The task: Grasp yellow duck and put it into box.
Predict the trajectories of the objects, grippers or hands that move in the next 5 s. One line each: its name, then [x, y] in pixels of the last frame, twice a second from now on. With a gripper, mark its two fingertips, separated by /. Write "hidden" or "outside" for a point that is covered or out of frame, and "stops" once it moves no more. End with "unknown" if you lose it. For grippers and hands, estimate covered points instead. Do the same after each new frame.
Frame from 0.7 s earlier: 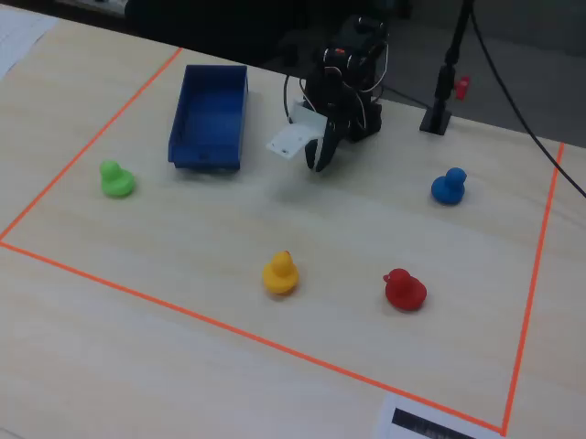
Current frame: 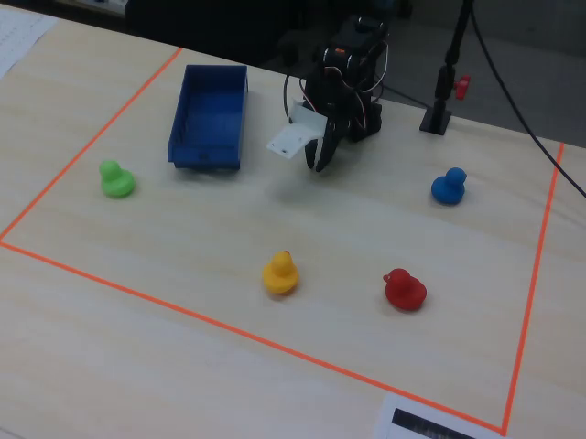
gripper: [313, 171]/[315, 172] [313, 171]/[315, 172] [313, 171]/[315, 172] [313, 171]/[315, 172] [313, 171]/[315, 172] [313, 171]/[313, 171] [296, 175]/[305, 178] [262, 200]/[296, 211] [275, 212]/[312, 220] [269, 229]/[305, 236] [266, 244]/[300, 251]

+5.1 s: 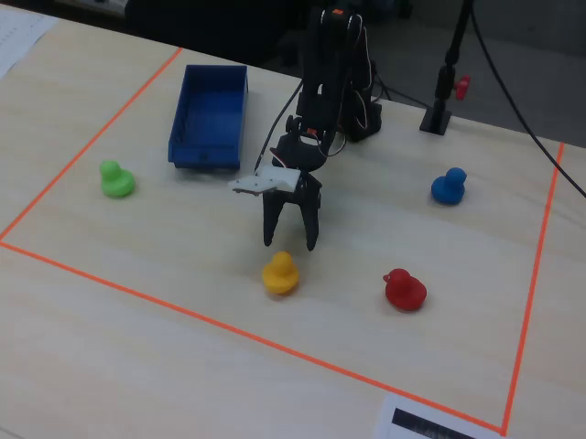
yellow rubber duck: [280, 273] [280, 272] [280, 270] [275, 265] [245, 225] [180, 95] [196, 77] [206, 104] [206, 112] [213, 127] [215, 131]
gripper: [268, 248]/[302, 256] [265, 256]/[300, 264] [266, 264]/[299, 272] [264, 274]/[279, 278] [224, 230]/[230, 232] [150, 73]/[150, 77] [197, 69]/[197, 73] [201, 110]/[201, 114] [198, 113]/[200, 125] [198, 104]/[201, 129] [195, 85]/[200, 113]

